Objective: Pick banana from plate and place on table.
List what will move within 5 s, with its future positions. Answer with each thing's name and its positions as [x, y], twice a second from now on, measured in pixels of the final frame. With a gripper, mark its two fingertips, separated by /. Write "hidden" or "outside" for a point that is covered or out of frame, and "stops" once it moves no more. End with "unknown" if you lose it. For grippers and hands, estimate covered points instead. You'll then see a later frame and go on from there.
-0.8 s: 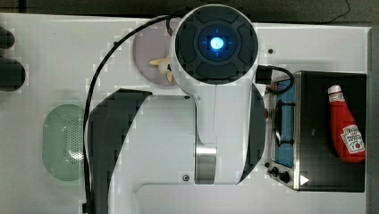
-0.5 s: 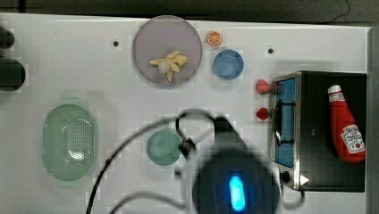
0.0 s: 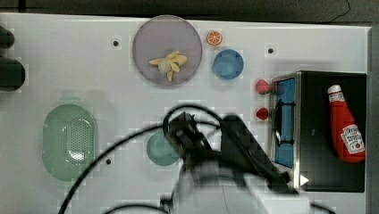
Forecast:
gripper: [218, 162]/[189, 122] [176, 100]/[152, 72] [177, 78]/[159, 55] [183, 57]/[167, 34] [180, 71]/[168, 51] [170, 70]/[160, 53] [169, 57]/[165, 50] [172, 60]/[168, 52] [179, 43]/[174, 32] [194, 85]/[188, 71] [205, 118]/[201, 109]

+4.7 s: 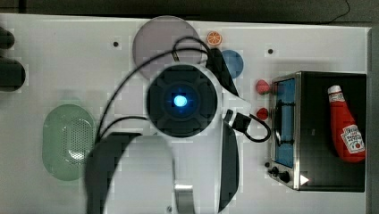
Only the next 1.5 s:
gripper: [202, 109]/[197, 97] [203, 131]/[200, 122] [200, 137]/[194, 122] [201, 125]/[191, 101]

